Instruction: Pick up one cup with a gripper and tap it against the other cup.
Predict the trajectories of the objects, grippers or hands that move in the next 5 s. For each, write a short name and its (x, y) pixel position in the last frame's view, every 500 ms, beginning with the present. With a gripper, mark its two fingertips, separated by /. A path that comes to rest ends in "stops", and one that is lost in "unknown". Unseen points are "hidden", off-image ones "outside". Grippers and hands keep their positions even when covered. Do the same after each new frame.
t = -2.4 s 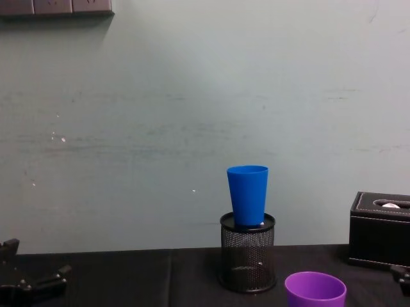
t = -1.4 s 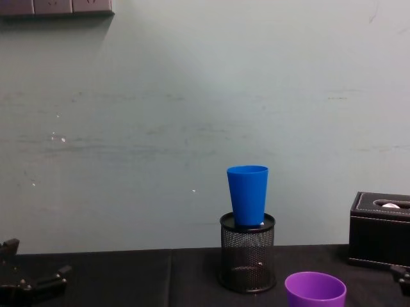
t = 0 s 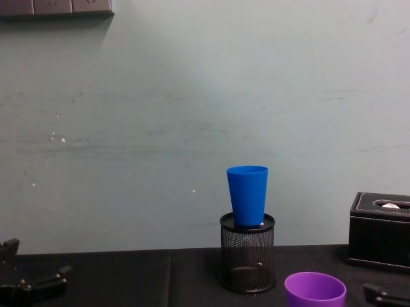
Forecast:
robot's right gripper: (368, 293)/outside (347, 301)/(392, 268) (317, 306)/(361, 275) outside/(346, 281) outside/(339, 284) outside/(332, 285) (284, 306)/(325, 280) (285, 306)/(324, 280) (289, 303)/(319, 283) stops

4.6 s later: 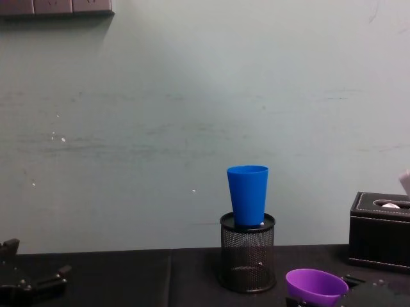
purple plastic cup: (314, 304) (314, 304) (312, 291) (324, 265) (329, 236) (329, 235) (328, 233) (313, 216) (304, 205) (294, 196) (285, 191)
robot's right gripper: (289, 302)/(319, 283) (289, 303)/(319, 283) (288, 287)/(318, 267) (297, 254)/(328, 236) (302, 224)/(334, 208) (303, 224)/(335, 207) (302, 222)/(333, 207) (289, 203)/(319, 190) (282, 189)/(311, 177) (273, 185)/(301, 173) (264, 181)/(291, 169)

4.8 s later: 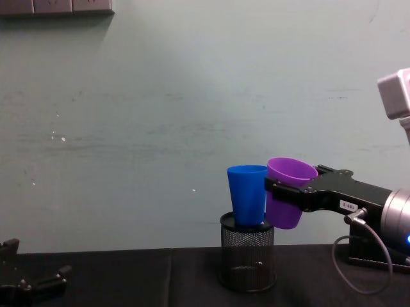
purple plastic cup: (288, 192) (281, 189) (275, 188) (272, 188) (271, 188) (276, 189) (280, 197) (291, 205) (304, 213) (316, 222) (327, 231)
robot's right gripper: (268, 182)/(295, 170) (260, 180)/(287, 167) (253, 179)/(280, 166) (251, 179)/(277, 166) (250, 177)/(276, 164) (256, 179)/(283, 166) (258, 185)/(285, 173) (268, 191)/(296, 179) (280, 202)/(308, 189) (292, 219)/(321, 206) (302, 218)/(331, 203)

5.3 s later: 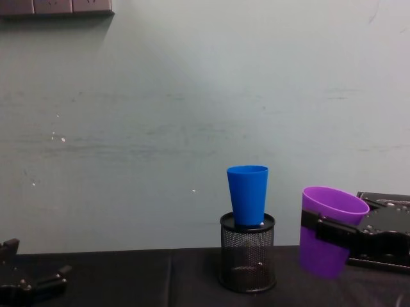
purple plastic cup: (331, 230) (329, 245) (323, 274) (323, 273) (323, 272) (321, 279) (316, 292) (312, 303) (310, 305) stops
robot's right gripper: (304, 217)/(333, 202) (302, 231)/(331, 217) (296, 263)/(325, 245) (297, 261)/(325, 244) (297, 260)/(325, 243) (295, 261)/(323, 244) (291, 289)/(318, 269) (286, 306)/(312, 284) outside/(311, 285) outside/(314, 283) outside/(317, 281)

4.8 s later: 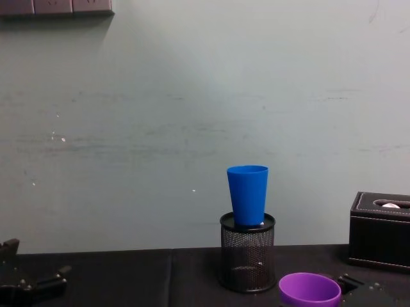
robot's right gripper: outside/(317, 281) outside/(317, 281) (281, 295)/(317, 265) (281, 279)/(317, 251) (282, 278)/(318, 250) (289, 245)/(327, 219) (290, 237)/(328, 213) (297, 241)/(335, 218) (321, 239)/(363, 225) (344, 241)/(390, 230) (344, 258)/(390, 244)

